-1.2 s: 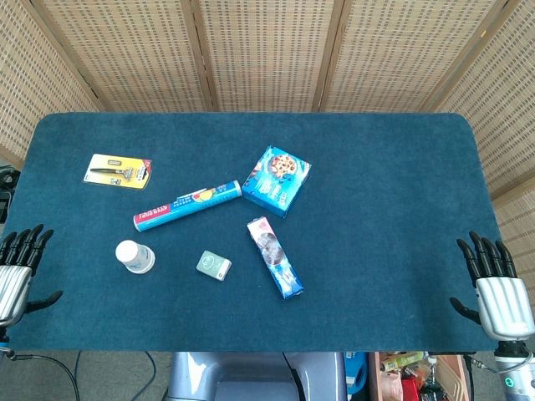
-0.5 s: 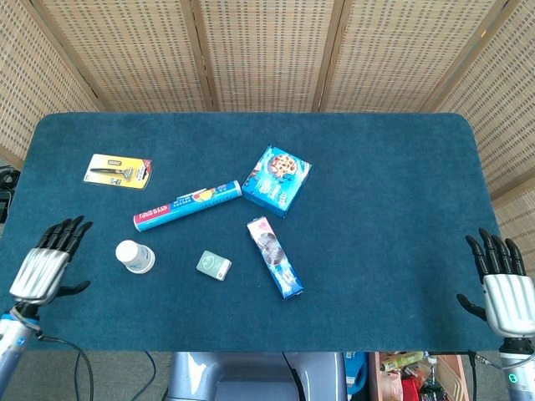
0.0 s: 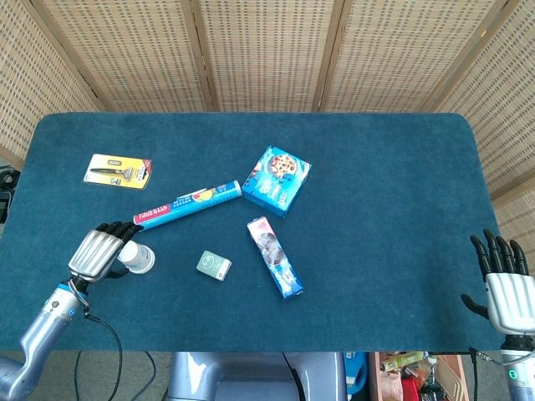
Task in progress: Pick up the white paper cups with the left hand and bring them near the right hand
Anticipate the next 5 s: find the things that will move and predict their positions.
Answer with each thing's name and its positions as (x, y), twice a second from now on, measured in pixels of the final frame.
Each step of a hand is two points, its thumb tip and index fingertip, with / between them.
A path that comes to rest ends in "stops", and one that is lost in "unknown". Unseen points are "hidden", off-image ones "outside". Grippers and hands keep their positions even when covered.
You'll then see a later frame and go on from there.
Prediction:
white paper cup: (135, 256) (134, 257) (134, 252) (158, 237) (219, 226) (273, 226) (289, 230) (294, 231) (294, 231) (292, 231) (282, 226)
white paper cup: (136, 257) (136, 258) (136, 253) (162, 238) (223, 228) (278, 227) (294, 233) (300, 235) (300, 234) (300, 234) (307, 234)
left robot hand: (128, 270)/(142, 227) (130, 270)/(138, 237) (132, 264)/(134, 236) (153, 247)/(151, 219) (210, 232)/(208, 206) (265, 228)/(264, 205) (283, 233)/(283, 209) (289, 236)/(289, 212) (289, 237)/(288, 212) (287, 237)/(286, 213) (276, 231)/(275, 209)
right robot hand: (462, 296)/(471, 237) (463, 295)/(474, 237) (462, 295)/(471, 236) (450, 285)/(454, 227) (419, 264)/(413, 217) (364, 250)/(347, 224) (324, 248)/(303, 227) (307, 246)/(287, 229) (304, 245)/(287, 230) (305, 245)/(289, 231) (317, 243)/(304, 229)

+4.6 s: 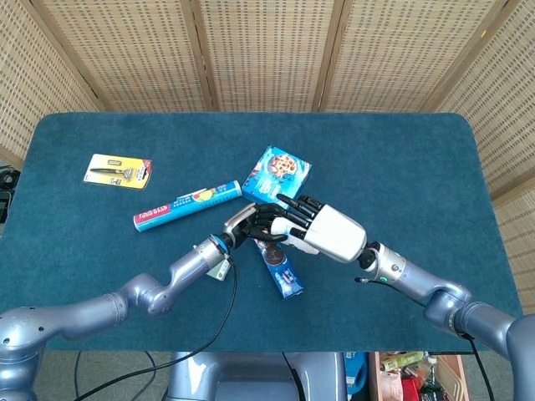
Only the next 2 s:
white paper cup: (292, 231) (280, 225) (252, 215) (204, 207) (179, 206)
white paper cup: (300, 234) (309, 233) (331, 231) (360, 230) (364, 233)
left robot hand: (287, 237)/(286, 213) (274, 230)/(272, 208) (246, 221)/(245, 199) (198, 216)/(202, 190) (171, 220)/(181, 190)
right robot hand: (305, 245)/(290, 231) (320, 243)/(307, 229) (344, 239)/(333, 225) (369, 237)/(359, 222) (372, 239)/(362, 222)

